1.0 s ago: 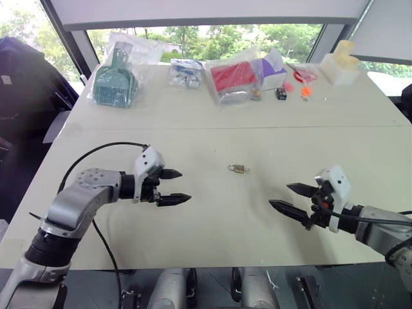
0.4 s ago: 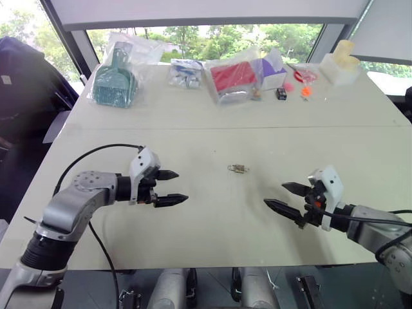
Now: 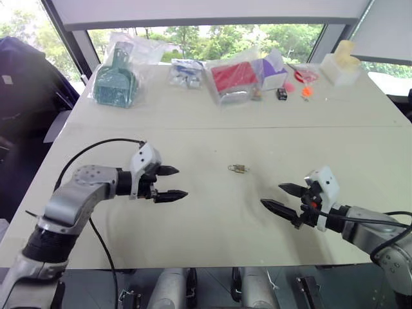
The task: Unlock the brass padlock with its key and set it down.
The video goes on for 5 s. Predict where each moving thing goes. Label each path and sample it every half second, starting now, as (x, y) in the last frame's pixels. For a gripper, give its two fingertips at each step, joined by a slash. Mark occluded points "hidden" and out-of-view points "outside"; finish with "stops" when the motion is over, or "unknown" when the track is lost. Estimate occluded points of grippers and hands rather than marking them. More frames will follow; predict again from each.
brass padlock: (238, 169) (242, 169) (242, 169) (242, 169) (238, 162) (254, 138) (254, 138) (252, 132) (251, 127) (248, 129) (255, 131)
small silver key: (247, 169) (252, 171) (252, 171) (252, 171) (246, 163) (263, 137) (264, 136) (261, 130) (261, 126) (261, 128) (267, 131)
left gripper: (180, 171)/(189, 193) (232, 139)/(232, 165) (244, 163)/(243, 186) (247, 165)/(247, 183) (243, 158)/(243, 166) (256, 132)/(259, 144) (257, 132)/(259, 144) (255, 125)/(258, 136) (254, 121)/(255, 131) (254, 122)/(252, 134) (260, 125)/(257, 138)
right gripper: (278, 185)/(260, 200) (287, 183)/(266, 194) (293, 177)/(268, 185) (290, 174)/(265, 182) (280, 164)/(259, 162) (262, 132)/(260, 136) (263, 131)/(261, 135) (261, 125)/(259, 129) (260, 124)/(256, 128) (261, 133)/(252, 133) (254, 134)/(246, 132)

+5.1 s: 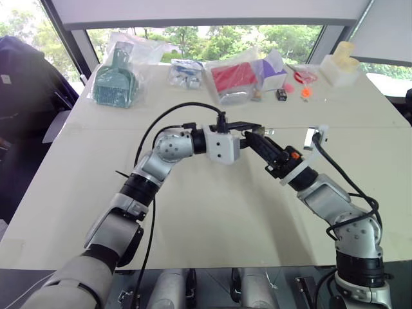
brass padlock: (256, 131) (253, 132) (252, 135) (252, 135) (251, 135) (250, 135) (249, 136) (248, 136) stops
small silver key: (269, 131) (267, 132) (266, 135) (264, 135) (264, 135) (263, 135) (262, 136) (261, 136) (260, 136) stops
left gripper: (262, 126)/(259, 138) (260, 123)/(257, 140) (253, 115)/(253, 141) (234, 104)/(244, 135) (233, 104)/(243, 133) (221, 111)/(231, 138) (233, 106)/(245, 133) (232, 111)/(243, 138) (238, 106)/(244, 135) (236, 104)/(243, 133) (226, 110)/(237, 136)

